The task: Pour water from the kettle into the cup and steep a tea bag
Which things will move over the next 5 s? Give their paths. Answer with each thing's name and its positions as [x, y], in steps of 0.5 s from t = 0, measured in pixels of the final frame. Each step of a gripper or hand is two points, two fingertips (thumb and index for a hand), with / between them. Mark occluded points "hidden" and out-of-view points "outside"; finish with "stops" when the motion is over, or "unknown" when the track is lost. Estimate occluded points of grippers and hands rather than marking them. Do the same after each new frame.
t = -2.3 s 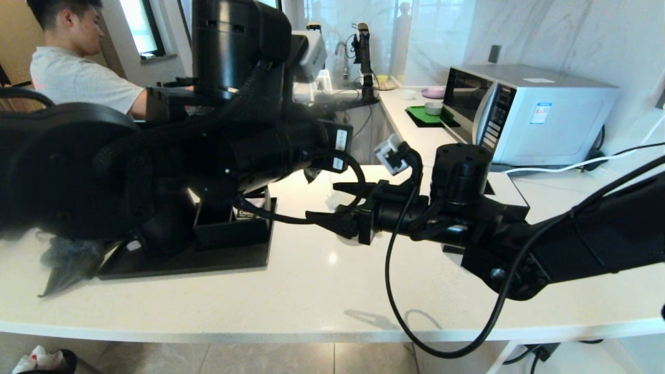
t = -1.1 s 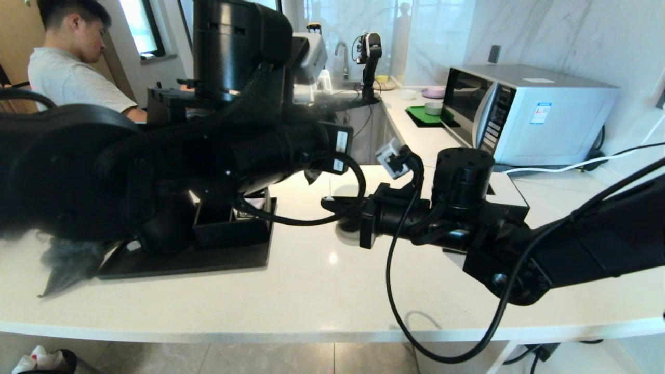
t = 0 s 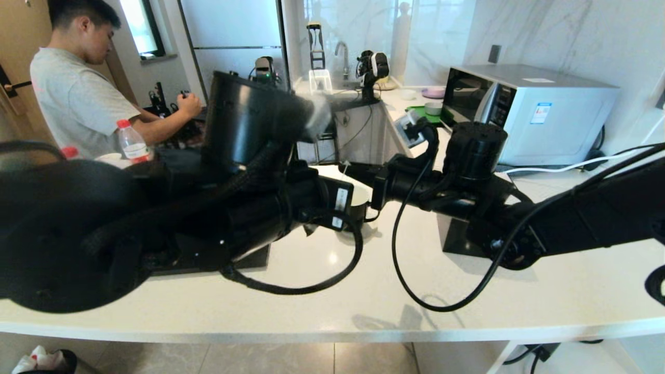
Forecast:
tea bag: [310, 225] [313, 224] [315, 222] [317, 221] [323, 226] [347, 223] [363, 217] [353, 222] [367, 191] [380, 172] [380, 175]
robot's left gripper: [336, 178]/[337, 178] [332, 191]/[333, 192] [337, 178]/[338, 179] [334, 176]/[335, 176] [334, 176]/[336, 176] [315, 181]/[349, 184] [297, 198]/[342, 204] [304, 213]/[305, 213] [269, 240]/[270, 240] [162, 252]/[164, 252] [59, 310]/[62, 310]
robot's right gripper: [342, 166]/[343, 166] [344, 157]/[345, 157] [344, 156]/[345, 156] [345, 155]/[345, 155] [345, 155]/[345, 155] [345, 156]/[346, 155] [357, 152]/[358, 152] [362, 146]/[363, 146] [368, 124]/[369, 124] [368, 119]/[368, 119] [370, 115]/[371, 115]

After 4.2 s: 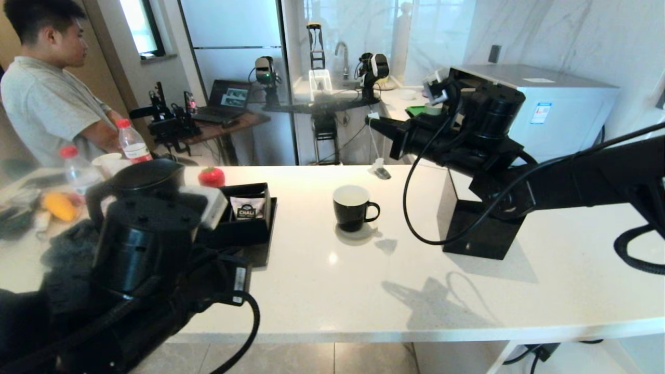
tea bag: [379, 170] [380, 173] [381, 176] [379, 180] [351, 194] [377, 162] [361, 192] [351, 198] [351, 205] hidden hidden
robot's left gripper: [238, 246]/[240, 246] [111, 271]/[113, 271] [37, 340]/[39, 339] [73, 370]/[75, 370] outside outside stops
robot's right gripper: [368, 119]/[369, 119] [368, 120]/[369, 120] [372, 113]/[372, 113] [373, 110]/[374, 109] [373, 110]/[373, 110] [371, 101]/[372, 101] [365, 120]/[366, 120] [362, 131]/[363, 131] [354, 160]/[354, 160] [348, 173]/[349, 172] [347, 134]/[348, 133]

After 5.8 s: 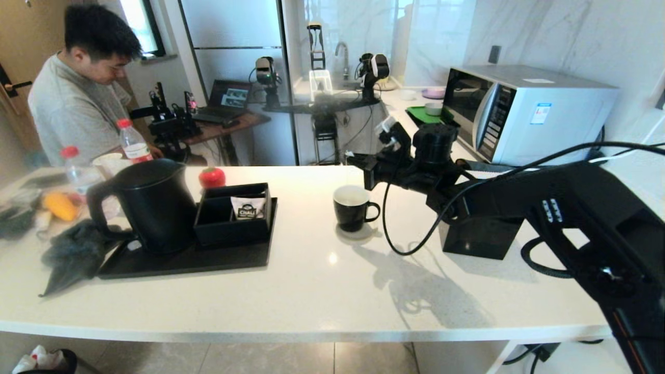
tea bag: hidden hidden [348, 198] [353, 192] hidden hidden hidden hidden [361, 195] stops
hand on the right: outside outside outside outside outside [186, 96]/[195, 98] [186, 97]/[195, 98] [187, 99]/[196, 98] [190, 100]/[197, 98] [192, 82]/[198, 76] [203, 71]/[210, 65]
robot's right gripper: [345, 156]/[346, 155] [343, 164]/[344, 164] [348, 134]/[349, 134] [352, 122]/[353, 121] [351, 143]/[352, 142] [354, 180]/[355, 180] [357, 172]/[358, 172] [363, 146]/[364, 145] [370, 131]/[371, 131] [373, 139]/[374, 139] [375, 136]/[376, 135]

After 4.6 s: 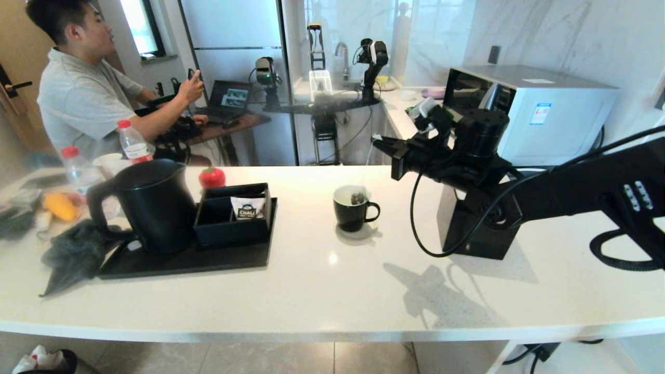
tea bag: [359, 197] [363, 194] [369, 198] [373, 202] [402, 179] [454, 145] [497, 157] [470, 168] [483, 177] [501, 191] [492, 187]
hand on the right: [192, 77]/[198, 71] [205, 70]/[213, 64] [217, 66]/[225, 60] [223, 65]/[231, 58] [227, 65]/[234, 57] [229, 65]/[237, 59] [226, 65]/[235, 59] [226, 65]/[234, 59] [234, 71]/[241, 65] [241, 76]/[249, 71] [243, 78]/[251, 74]
robot's right gripper: [373, 139]/[374, 139] [376, 134]/[377, 134] [382, 131]/[382, 130] [384, 137]/[385, 136] [417, 101]/[418, 101] [483, 66]/[483, 66] [501, 82]/[502, 81] [506, 109]/[507, 109] [510, 105]/[510, 105] [518, 111]/[518, 110] [517, 115]/[518, 114]

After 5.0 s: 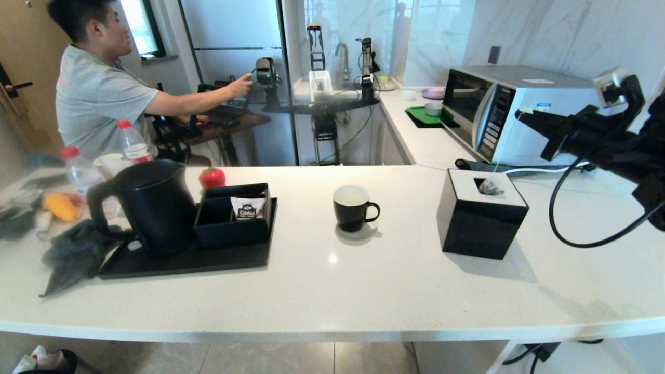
hand on the right: [243, 78]/[251, 74] [244, 80]/[252, 75] [229, 75]/[240, 71] [216, 70]/[227, 73] [212, 68]/[223, 73] [210, 68]/[222, 72] [210, 68]/[221, 72] [212, 70]/[224, 74] [214, 71]/[225, 75] [219, 76]/[228, 81] [227, 84]/[232, 90]
robot's right gripper: [517, 115]/[518, 114] [509, 138]/[510, 138] [504, 160]/[505, 159] [502, 168]/[503, 168] [501, 176]/[521, 161] [539, 171]/[573, 154] [573, 179]/[616, 174] [606, 202]/[656, 210] [628, 235]/[643, 238] outside outside

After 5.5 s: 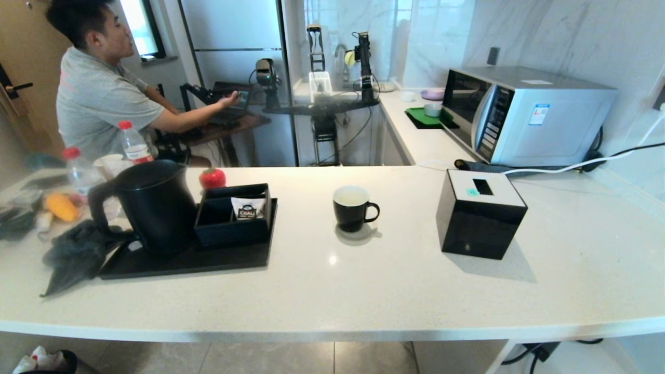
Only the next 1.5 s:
hand on the right: [236, 91]/[237, 99] [237, 97]/[239, 103] [217, 69]/[224, 72] [228, 83]/[235, 88]

